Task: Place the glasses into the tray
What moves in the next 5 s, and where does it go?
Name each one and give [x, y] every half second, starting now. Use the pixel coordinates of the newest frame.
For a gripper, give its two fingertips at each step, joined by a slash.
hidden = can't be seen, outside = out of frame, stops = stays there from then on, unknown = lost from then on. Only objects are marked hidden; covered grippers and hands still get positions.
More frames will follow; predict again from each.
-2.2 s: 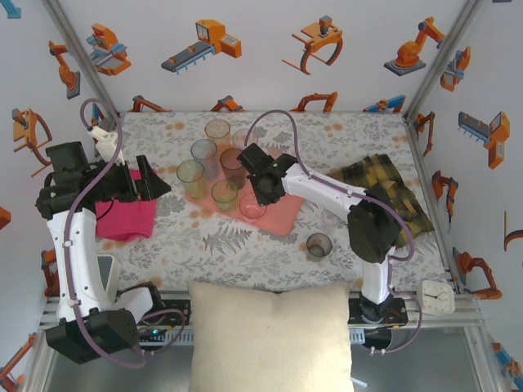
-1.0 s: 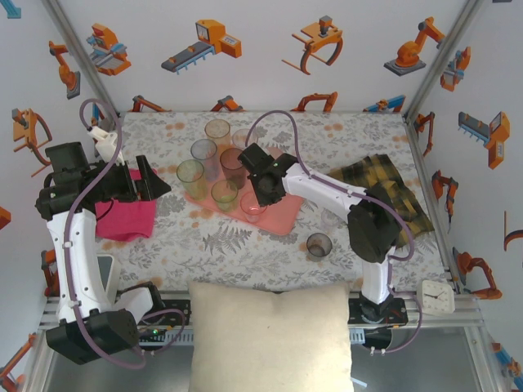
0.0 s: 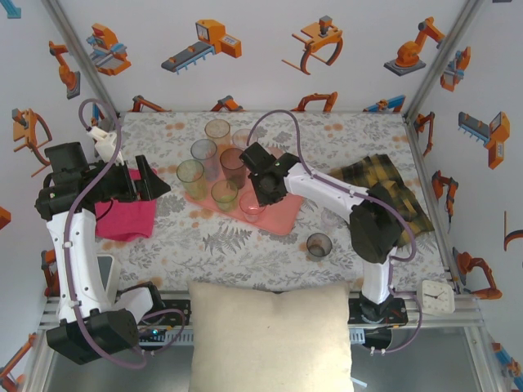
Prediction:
robot's right gripper: [261, 192]/[268, 190] [261, 186]/[269, 183] [297, 193]/[306, 192] [335, 219]/[345, 220] [336, 228]/[346, 230] [332, 231]/[343, 233] [330, 234]/[341, 236] [329, 234]/[339, 236] [329, 235]/[337, 237] [331, 236]/[335, 237] [333, 236]/[333, 236]

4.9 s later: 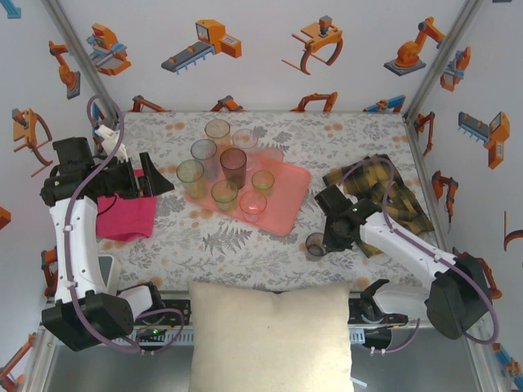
short smoky gray glass: [317, 246] [316, 240] [314, 230] [304, 219] [293, 213] [286, 212] [285, 216] stops
robot's right gripper: [333, 236]/[334, 237] [333, 232]/[333, 232] [331, 220]/[331, 220] [320, 207]/[320, 207] [307, 201]/[307, 201] [299, 201]/[300, 201] [298, 203]/[298, 203] [295, 203]/[296, 203] stops

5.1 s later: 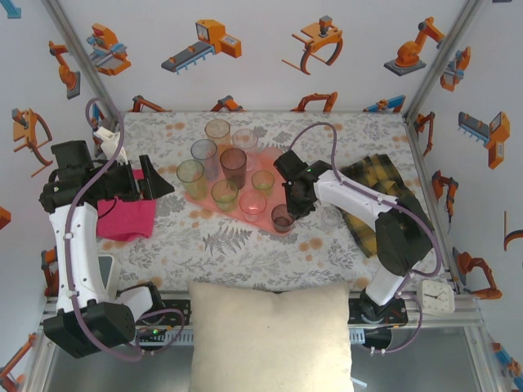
robot's left gripper: [144, 176]/[167, 174] [144, 176]/[167, 174] [144, 176]/[167, 174] [144, 176]/[167, 174] [143, 176]/[167, 175] [136, 173]/[163, 180] [143, 192]/[169, 203] [153, 189]/[176, 198] [156, 185]/[179, 192] stops
robot's right gripper: [294, 205]/[297, 205] [292, 205]/[299, 204] [293, 205]/[302, 204] [294, 202]/[303, 201] [300, 188]/[310, 187] [329, 187]/[339, 188] [344, 193]/[355, 196] [342, 198]/[354, 201] [343, 200]/[354, 203] stops

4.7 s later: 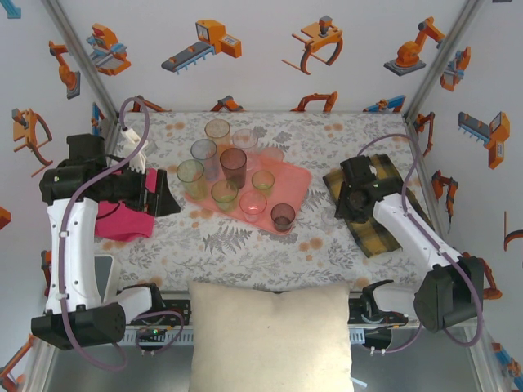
small clear glass: [330, 219] [330, 219] [330, 219] [330, 219] [330, 219] [331, 218] [332, 216] [331, 210] [326, 196] [305, 189] [293, 192]
robot's right gripper: [344, 205]/[355, 208] [343, 202]/[353, 205] [344, 205]/[351, 206] [344, 208]/[348, 209] [345, 209]/[347, 209] [346, 208]/[347, 208] [347, 205]/[347, 205] [347, 200]/[347, 200] [343, 180]/[343, 180] [318, 174]/[318, 174] [304, 176]/[304, 176]

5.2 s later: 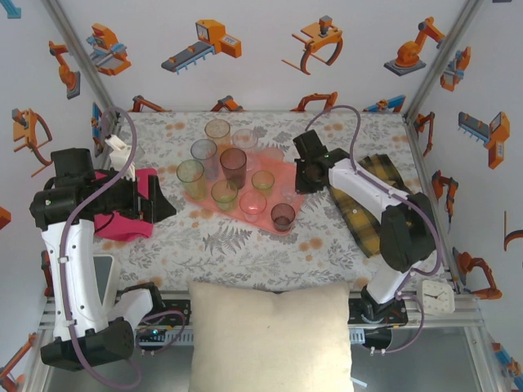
robot's right gripper: [303, 180]/[303, 180] [304, 187]/[304, 187] [301, 187]/[307, 188] [315, 168]/[321, 169] [314, 171]/[320, 172] [309, 174]/[315, 176] [309, 177]/[314, 178] [309, 178]/[313, 179] [309, 181]/[312, 182] [311, 182]/[311, 182] [312, 177]/[312, 177]

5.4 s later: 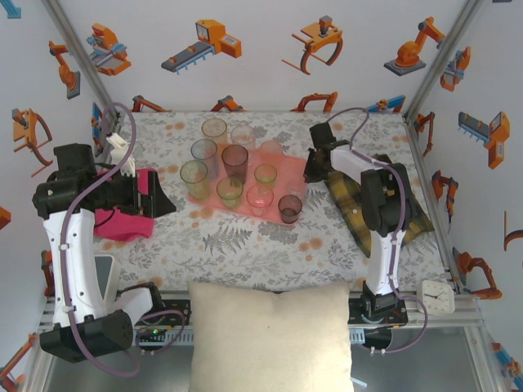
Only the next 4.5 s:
short smoky gray glass: [290, 209] [293, 203] [295, 198] stops
small clear glass: [296, 191] [297, 185] [298, 179] stops
robot's left gripper: [148, 188]/[172, 192] [148, 188]/[172, 191] [148, 187]/[172, 190] [146, 187]/[171, 190] [131, 181]/[160, 181] [125, 186]/[152, 177] [134, 192]/[159, 184] [142, 186]/[168, 181] [148, 188]/[174, 185] [147, 186]/[173, 182]
robot's right gripper: [313, 171]/[313, 171] [311, 162]/[311, 162] [310, 158]/[313, 159] [313, 150]/[319, 152] [346, 124]/[360, 129] [352, 174]/[380, 184] [356, 185]/[385, 193] [361, 182]/[391, 188] [362, 187]/[391, 193] [359, 184]/[386, 189]

